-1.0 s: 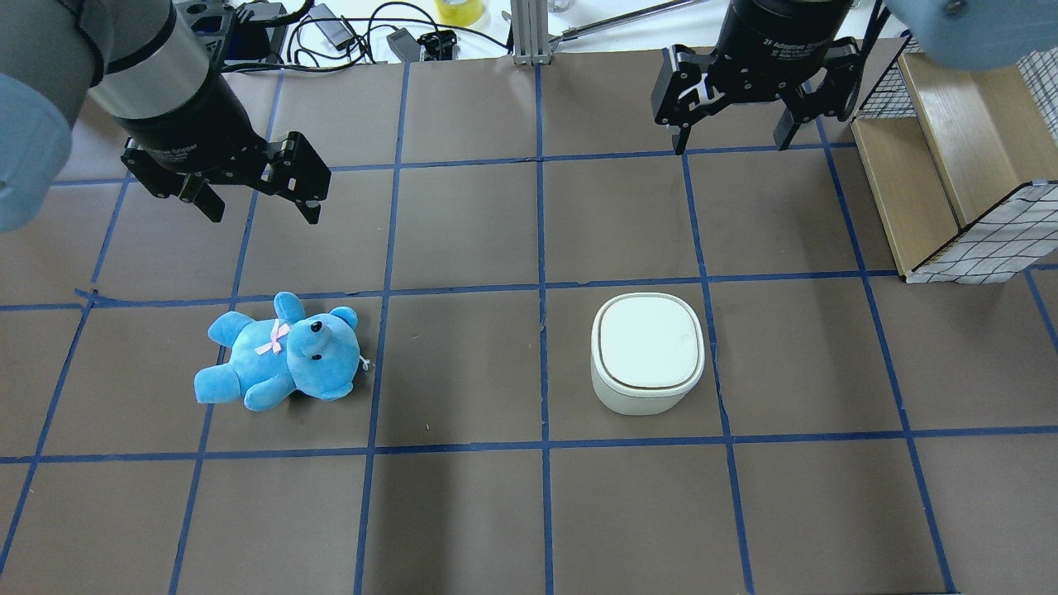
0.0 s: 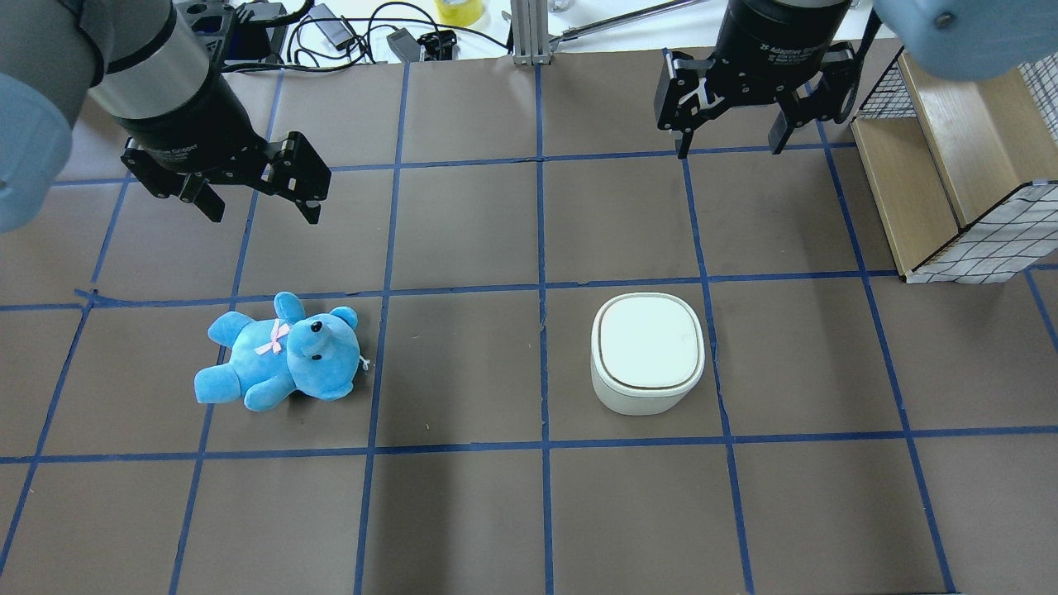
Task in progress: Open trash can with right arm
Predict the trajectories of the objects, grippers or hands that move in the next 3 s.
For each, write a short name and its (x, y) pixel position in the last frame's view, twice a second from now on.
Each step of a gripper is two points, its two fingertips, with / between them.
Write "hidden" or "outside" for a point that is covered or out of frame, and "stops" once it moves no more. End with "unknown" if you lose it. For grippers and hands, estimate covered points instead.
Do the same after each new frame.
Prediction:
right gripper: (681, 157)/(775, 152) (683, 240)/(712, 240) (676, 304)/(683, 304) (674, 337)/(681, 337) (673, 339)/(684, 339) (659, 280)/(708, 280) (646, 222)/(731, 220)

